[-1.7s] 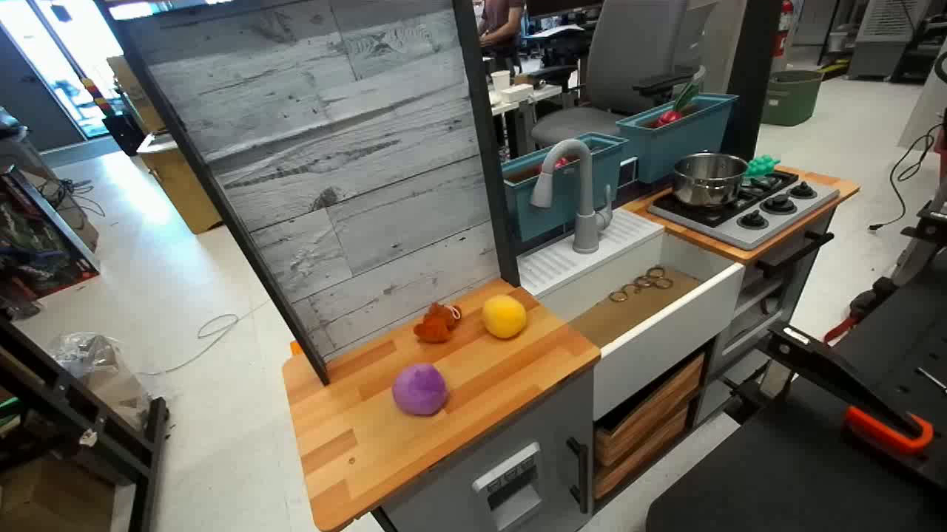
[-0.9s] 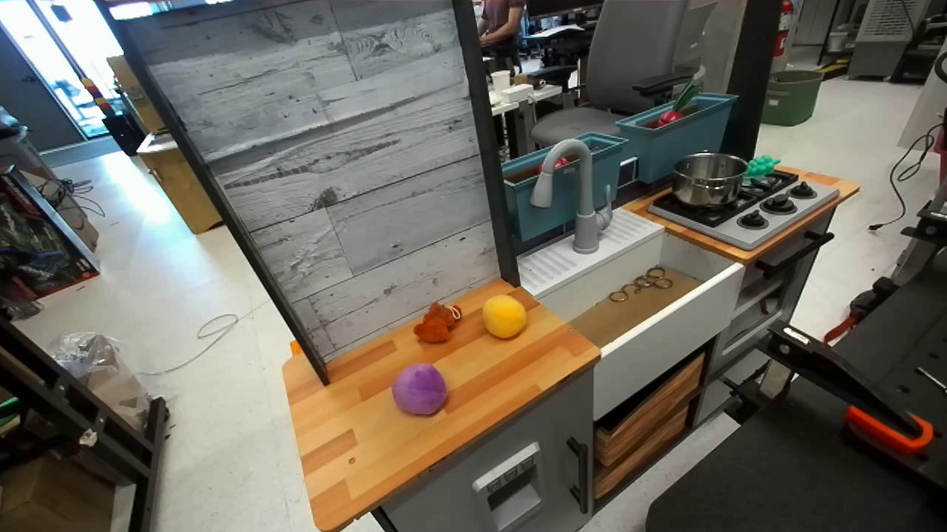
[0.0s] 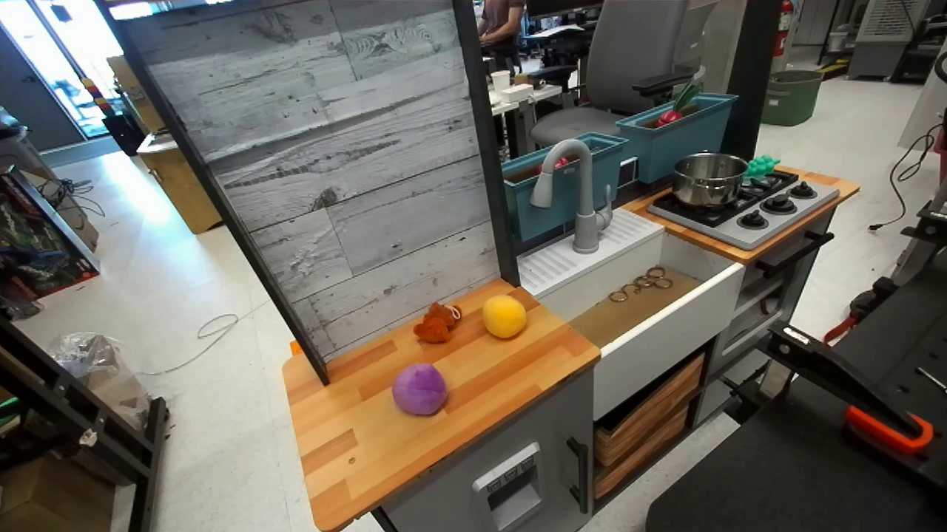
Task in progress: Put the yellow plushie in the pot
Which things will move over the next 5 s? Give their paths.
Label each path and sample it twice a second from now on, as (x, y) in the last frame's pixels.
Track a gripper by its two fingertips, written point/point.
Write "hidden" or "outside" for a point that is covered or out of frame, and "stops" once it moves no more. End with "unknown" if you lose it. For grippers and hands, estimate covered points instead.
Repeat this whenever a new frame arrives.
gripper: outside outside outside (617, 16)/(553, 42) (562, 112)/(509, 145) (533, 179)/(484, 212) (519, 229)/(475, 264) (530, 248)/(489, 284) (531, 260)/(491, 296) (535, 276)/(496, 311) (536, 299)/(499, 336)

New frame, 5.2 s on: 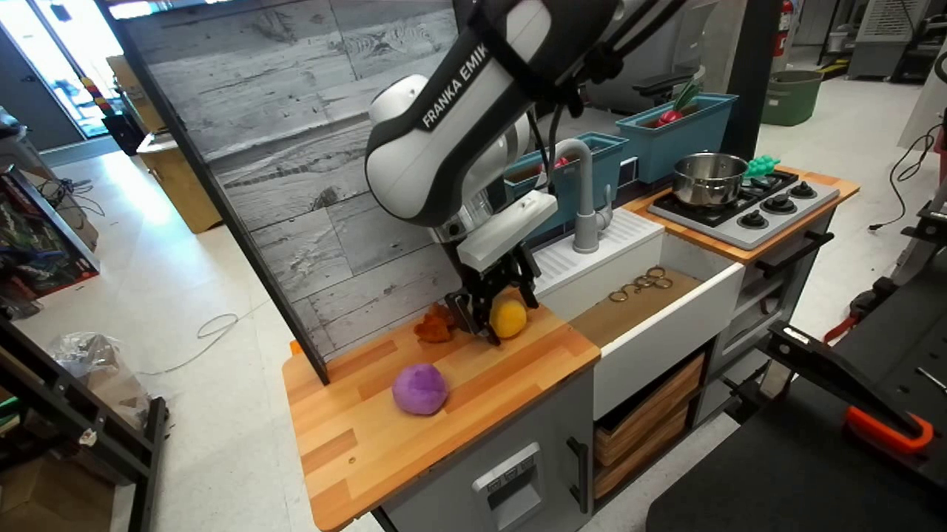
yellow plushie: (505, 316) (513, 296) (522, 276) (533, 257) (581, 250) (626, 212) (667, 149) (706, 103) (743, 77) (723, 96) (709, 134)
gripper: (533, 306)/(498, 341) (520, 319)/(506, 334) (515, 296)/(506, 305) (558, 265)/(549, 275) (620, 278)/(611, 288) (639, 223)/(628, 230) (682, 166)/(669, 168) (708, 122)/(694, 121) (762, 94)/(746, 97) (733, 114)/(719, 117) (717, 151)/(704, 153)

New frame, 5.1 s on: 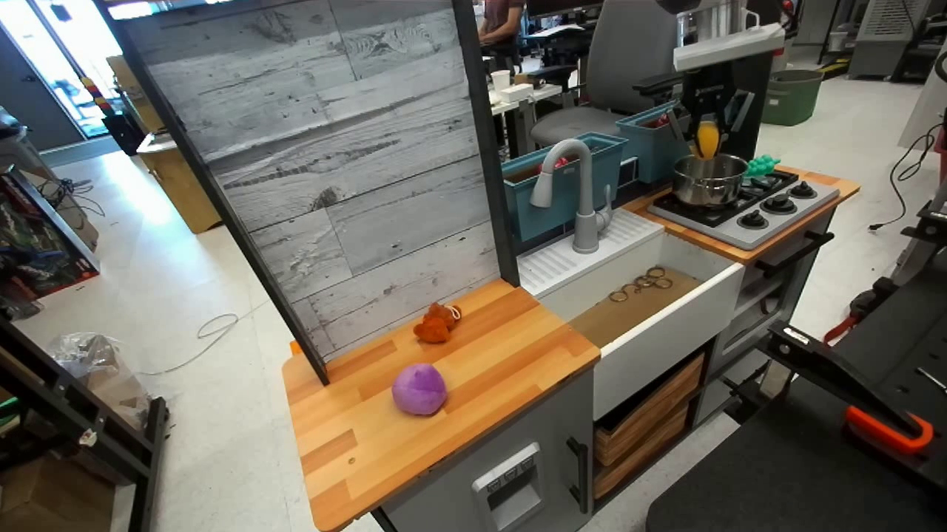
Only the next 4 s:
yellow plushie: (707, 139) (707, 151) (710, 154) (708, 163) (706, 172) (704, 180) (704, 180) hidden hidden
gripper: (717, 156)/(704, 158) (718, 169)/(706, 171) (732, 165)/(699, 171) (720, 153)/(668, 165) (693, 180)/(645, 198) (678, 195)/(636, 220) (714, 197)/(680, 231) (745, 198)/(724, 242) (758, 206)/(742, 255)

